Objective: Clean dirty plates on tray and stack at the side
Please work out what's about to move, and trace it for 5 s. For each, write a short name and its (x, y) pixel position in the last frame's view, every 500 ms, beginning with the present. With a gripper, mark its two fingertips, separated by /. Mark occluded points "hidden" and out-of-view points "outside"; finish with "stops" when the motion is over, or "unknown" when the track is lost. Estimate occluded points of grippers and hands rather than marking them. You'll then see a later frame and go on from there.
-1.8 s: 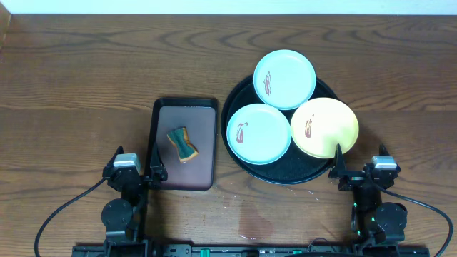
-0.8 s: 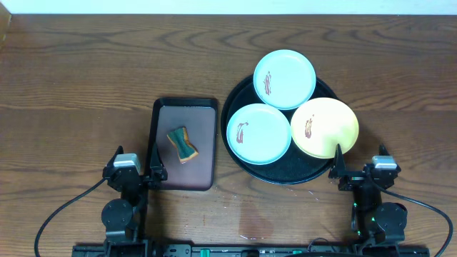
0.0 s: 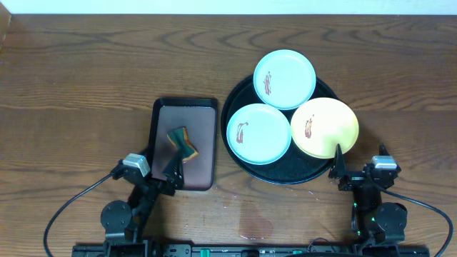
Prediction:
robot's left gripper: (155, 146)/(180, 150) (162, 138)/(185, 159) (165, 133)/(190, 134) (157, 152)/(183, 142) (149, 145)/(178, 132) (163, 154)/(189, 142) (168, 156)/(193, 145) (174, 163)/(196, 153) (186, 154)/(189, 152) (172, 151)/(197, 139) (168, 137)/(190, 127)

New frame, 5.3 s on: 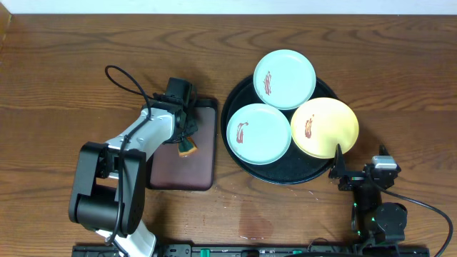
green and orange sponge: (183, 140) (183, 140) (183, 141) (182, 132) (182, 124) (181, 119) (181, 117) (180, 115) (174, 111) (175, 113) (173, 105)
robot's left gripper: (176, 132)/(181, 130) (166, 141)/(191, 130) (174, 142)/(185, 136) (179, 138)/(180, 137) (170, 112)/(172, 112) (176, 125)/(177, 124) (163, 102)/(165, 101) (178, 119)/(179, 119) (165, 98)/(166, 98) (175, 98)/(177, 98) (174, 115)/(176, 115)

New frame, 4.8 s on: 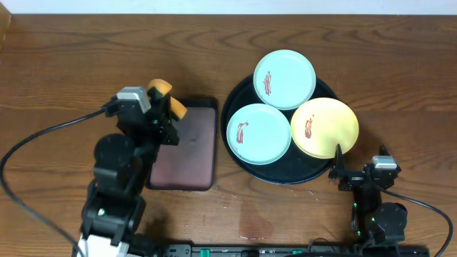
green and orange sponge: (166, 99) (183, 113) (177, 116) (197, 97) (237, 116) (256, 126) (259, 129) stops
robot's left gripper: (165, 94)/(167, 94) (179, 103)/(180, 103) (174, 120)/(176, 120) (198, 90)/(199, 90) (244, 109)/(246, 109) (261, 129)/(262, 129) (256, 120)/(280, 120) (211, 117)/(243, 123) (200, 128)/(232, 134) (209, 133)/(240, 140) (214, 137)/(243, 144)
robot's right gripper: (338, 145)/(379, 146) (338, 145)/(379, 146) (338, 145)/(379, 146) (339, 145)/(379, 146) (338, 145)/(379, 146) (338, 145)/(379, 146) (339, 145)/(379, 146) (325, 147)/(362, 136) (325, 149)/(365, 129) (312, 93)/(321, 90) (287, 105)/(299, 104)

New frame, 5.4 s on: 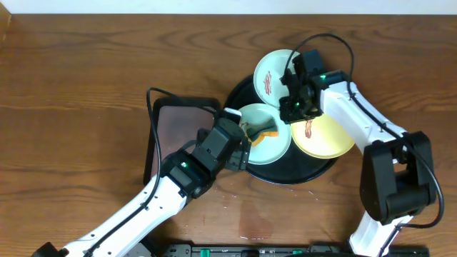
robot's left gripper: (216, 137)/(245, 144) (218, 135)/(247, 142) (221, 130)/(250, 136) (226, 130)/(255, 136) (240, 118)/(265, 120) (246, 121)/(262, 130) (248, 120)/(269, 135) (255, 126)/(273, 146) (252, 119)/(268, 138) (259, 125)/(272, 142) (260, 130)/(266, 138)
robot's right gripper: (281, 117)/(292, 115) (283, 121)/(289, 119) (286, 120)/(288, 119) (285, 123)/(287, 122) stops

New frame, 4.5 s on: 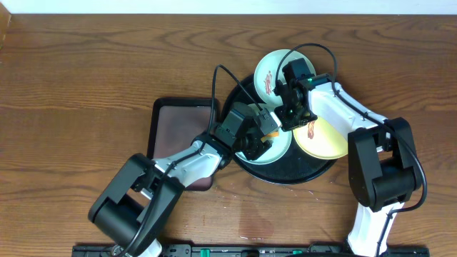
robot's left gripper: (259, 125)/(272, 142) (260, 130)/(266, 138) (263, 126)/(264, 127) (241, 120)/(263, 120) (243, 115)/(263, 117) (248, 121)/(267, 127) (259, 122)/(261, 123) (255, 125)/(256, 125) (251, 130)/(252, 129) (253, 128)/(254, 127) (226, 118)/(227, 118)

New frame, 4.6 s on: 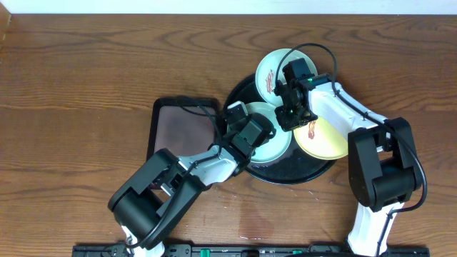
green and orange sponge: hidden hidden (251, 122) (248, 126) (250, 125) (252, 128) hidden (252, 125) (230, 116) (213, 109) hidden
light blue plate: (259, 132) (259, 132) (259, 132) (259, 132) (259, 132) (259, 132) (259, 132) (259, 132) (259, 132) (260, 129) (264, 117)
robot's left gripper: (251, 127)/(253, 127) (228, 114)/(229, 113) (242, 124)/(244, 123) (238, 123)/(239, 123) (241, 121)/(243, 120) (242, 126)/(243, 126) (235, 119)/(236, 118) (245, 125)/(246, 125) (229, 114)/(231, 114) (202, 111)/(204, 110) (168, 136)/(170, 136)
robot's right gripper: (286, 125)/(288, 124) (286, 125)/(288, 124) (286, 125)/(288, 124) (286, 125)/(288, 124) (286, 125)/(288, 124) (286, 125)/(288, 124) (286, 125)/(288, 124) (286, 125)/(288, 124) (287, 124)/(287, 124) (286, 121)/(286, 121) (294, 100)/(294, 100)

